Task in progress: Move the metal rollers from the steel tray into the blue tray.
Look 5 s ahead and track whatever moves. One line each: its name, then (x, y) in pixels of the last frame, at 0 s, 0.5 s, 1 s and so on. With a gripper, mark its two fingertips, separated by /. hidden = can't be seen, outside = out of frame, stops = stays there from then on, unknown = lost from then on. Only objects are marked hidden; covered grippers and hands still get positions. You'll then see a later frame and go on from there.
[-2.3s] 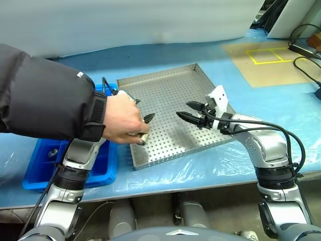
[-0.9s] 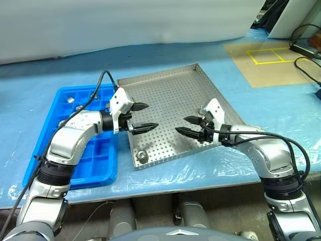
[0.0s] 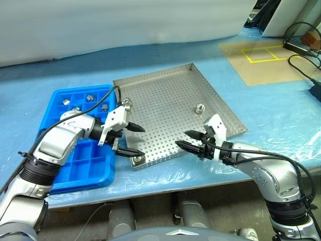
metal roller: (139, 159) (141, 156) (140, 157) (139, 159) (140, 157) (139, 156) (135, 154) (133, 149) (134, 146) (143, 139) (143, 139)
metal roller: (127, 108) (127, 109) (127, 109) (127, 109) (127, 109) (125, 110) (122, 111) (120, 112) (121, 111) (122, 109) hidden
metal roller: (127, 102) (127, 102) (128, 102) (128, 102) (127, 103) (125, 104) (121, 105) (119, 106) (120, 105) (121, 104) hidden
left gripper: (145, 131)/(145, 154) (143, 144)/(140, 166) (145, 143)/(143, 165) (146, 137)/(147, 157) (144, 139)/(143, 160) (144, 141)/(141, 163) (145, 142)/(141, 160) (143, 145)/(141, 157) (144, 140)/(142, 152) (150, 128)/(150, 139) (147, 119)/(149, 138)
right gripper: (184, 132)/(175, 142) (189, 136)/(180, 145) (191, 136)/(183, 146) (189, 134)/(180, 144) (189, 136)/(180, 146) (191, 135)/(182, 145) (191, 133)/(181, 143) (190, 132)/(181, 142) (191, 130)/(182, 140) (183, 121)/(174, 130) (178, 119)/(168, 129)

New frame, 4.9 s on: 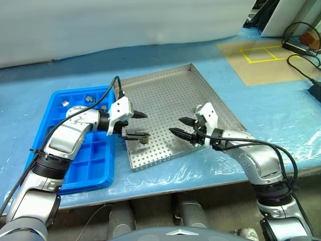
metal roller: (144, 138) (141, 141) (141, 140) (143, 133) (146, 127) (135, 122) (99, 139) (68, 154) (80, 154) (81, 160) (69, 164)
metal roller: hidden (126, 109) (126, 109) hidden hidden hidden hidden (147, 104) hidden (148, 104) (135, 106)
metal roller: hidden (127, 103) (126, 103) hidden hidden hidden hidden (147, 98) (147, 98) (148, 98) (136, 100)
left gripper: (148, 116)/(150, 135) (143, 129)/(144, 150) (145, 129)/(147, 149) (147, 124)/(148, 141) (149, 119)/(149, 134) (138, 115)/(138, 128) (100, 132)/(106, 142) (66, 148)/(77, 155) (73, 143)/(84, 154) (83, 118)/(100, 130) (107, 109)/(121, 122)
right gripper: (178, 119)/(169, 129) (178, 120)/(168, 130) (179, 126)/(170, 136) (177, 124)/(169, 135) (176, 122)/(167, 134) (169, 117)/(162, 130) (146, 115)/(143, 131) (125, 115)/(125, 132) (127, 114)/(126, 131) (135, 107)/(133, 122) (154, 95)/(144, 103)

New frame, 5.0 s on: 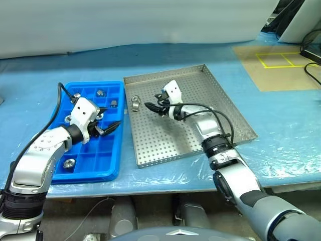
right gripper: (154, 95)/(144, 103) (137, 95)/(127, 101) (137, 97)/(129, 103) (136, 97)/(130, 103) (136, 98)/(132, 103) (136, 99)/(132, 104) (136, 99)/(127, 106) (136, 100)/(128, 108) (136, 102)/(128, 111) (136, 102)/(131, 109) (143, 106)/(138, 111)

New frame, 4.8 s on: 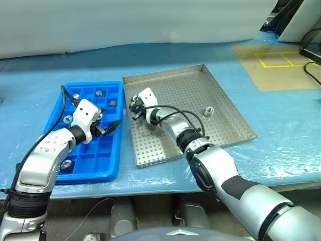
left gripper: (106, 109)/(121, 120) (108, 107)/(122, 119) (112, 105)/(126, 116) (113, 105)/(128, 116) (113, 105)/(128, 116) (113, 105)/(127, 116) (113, 106)/(127, 117) (113, 106)/(127, 117) (113, 105)/(128, 116) (114, 104)/(129, 114) (114, 103)/(130, 113)
right gripper: (136, 102)/(131, 109) (154, 112)/(149, 114) (151, 105)/(144, 111) (142, 105)/(133, 113) (138, 105)/(128, 113) (134, 102)/(125, 110) (135, 105)/(126, 112) (136, 104)/(129, 110) (136, 105)/(129, 112) (135, 106)/(129, 113) (133, 105)/(127, 113)

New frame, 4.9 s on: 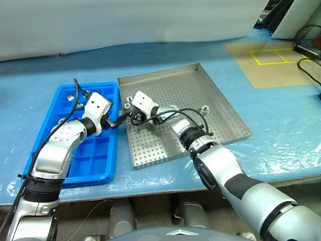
metal roller: hidden hidden hidden (63, 169) (63, 168) (64, 167) (65, 166) (68, 164) (69, 163) (69, 163) hidden
metal roller: (127, 108) (127, 108) (126, 109) (126, 110) (128, 109) (128, 108) hidden hidden hidden (147, 120) (156, 124)
metal roller: (129, 101) hidden hidden hidden hidden (130, 101) hidden (135, 99) (135, 98) (141, 107) (153, 116)
left gripper: (114, 103)/(130, 113) (115, 104)/(129, 114) (116, 104)/(129, 114) (104, 96)/(118, 107) (95, 96)/(110, 107) (92, 98)/(107, 109) (92, 100)/(108, 111) (92, 102)/(108, 113) (94, 101)/(110, 111) (99, 101)/(115, 111) (113, 101)/(128, 112)
right gripper: (134, 106)/(128, 114) (129, 105)/(123, 113) (128, 106)/(123, 113) (127, 106)/(122, 113) (129, 104)/(124, 110) (132, 103)/(126, 109) (134, 104)/(128, 111) (137, 103)/(130, 111) (139, 103)/(132, 112) (147, 109)/(142, 118) (163, 118)/(158, 126)

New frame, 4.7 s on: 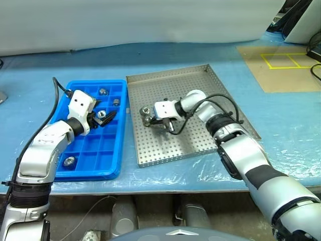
metal roller: (147, 120) (162, 127) (177, 133) (177, 133) (178, 134) (177, 134) (175, 134) (178, 133) stops
metal roller: (145, 112) (159, 118) (172, 125) (172, 126) (172, 127) (171, 126) (169, 126) (172, 126) stops
left gripper: (101, 101)/(117, 111) (121, 102)/(135, 113) (137, 103)/(149, 114) (138, 105)/(150, 116) (139, 107)/(151, 118) (146, 108)/(157, 121) (145, 106)/(156, 119) (142, 107)/(153, 119) stops
right gripper: (153, 113)/(148, 122) (170, 121)/(165, 129) (185, 128)/(180, 136) (190, 117)/(183, 129) (196, 106)/(186, 122) (189, 114)/(172, 123) (187, 121)/(171, 132) (181, 126)/(168, 137) (183, 122)/(169, 134) (188, 116)/(173, 125) (188, 120)/(177, 132)

